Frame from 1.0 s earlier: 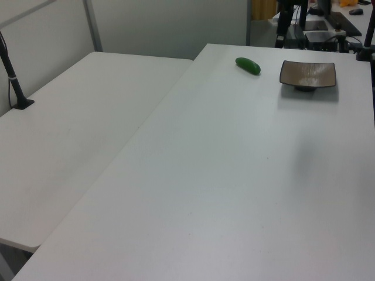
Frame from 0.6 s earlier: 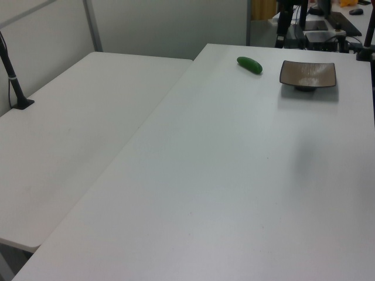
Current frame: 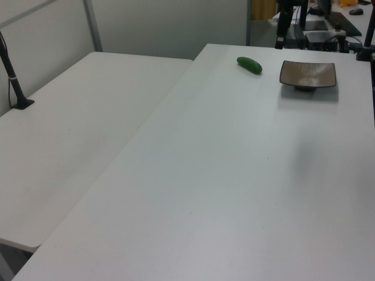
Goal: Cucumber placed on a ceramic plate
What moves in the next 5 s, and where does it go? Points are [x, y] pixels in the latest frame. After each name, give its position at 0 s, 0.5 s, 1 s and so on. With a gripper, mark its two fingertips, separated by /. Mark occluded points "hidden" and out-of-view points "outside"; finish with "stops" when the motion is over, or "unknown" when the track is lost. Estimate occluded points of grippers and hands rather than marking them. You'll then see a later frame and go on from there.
green cucumber: [250, 65] [250, 65] [249, 66] [249, 66] [249, 66] [249, 66] [249, 66] [249, 66] [248, 66] [247, 60] [247, 39]
robot gripper: [279, 48]/[285, 42] [277, 47]/[285, 44] [266, 40]/[278, 31] [259, 27]/[274, 19] [249, 26]/[266, 21] [245, 40]/[259, 36] [245, 56]/[258, 52] [243, 66]/[255, 61] [246, 66]/[251, 63] [245, 62]/[250, 59] [245, 42]/[251, 38]

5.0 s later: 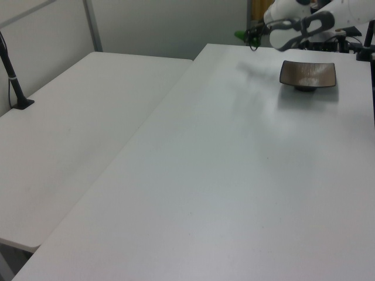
green cucumber: [247, 37] [246, 26] [262, 29] [292, 42] [312, 57] [312, 69] [313, 69] [314, 72] [314, 75] stops
robot gripper: [245, 40]/[251, 37] [245, 28]/[251, 24] [259, 31]/[264, 27] [292, 44]/[295, 38] [315, 55]/[316, 50] [315, 69]/[316, 63] [316, 70]/[318, 64] [317, 72]/[319, 65] [317, 71]/[320, 62] [315, 45]/[318, 35] [305, 24]/[308, 16]

